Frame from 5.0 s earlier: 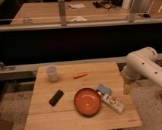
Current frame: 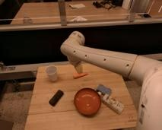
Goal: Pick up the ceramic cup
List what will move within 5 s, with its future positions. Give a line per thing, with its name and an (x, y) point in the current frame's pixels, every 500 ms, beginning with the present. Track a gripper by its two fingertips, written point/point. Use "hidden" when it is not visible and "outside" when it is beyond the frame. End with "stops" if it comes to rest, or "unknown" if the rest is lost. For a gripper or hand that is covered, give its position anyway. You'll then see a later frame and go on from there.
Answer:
robot's right gripper: (79, 73)/(69, 59) (75, 72)/(64, 59) (70, 71)/(59, 59) (66, 71)/(53, 61) (63, 73)/(50, 63) (62, 74)/(49, 65) (61, 76)/(48, 67) (61, 77)/(48, 68) (61, 78)/(48, 69) (60, 78)/(48, 70) (58, 77)/(50, 72)

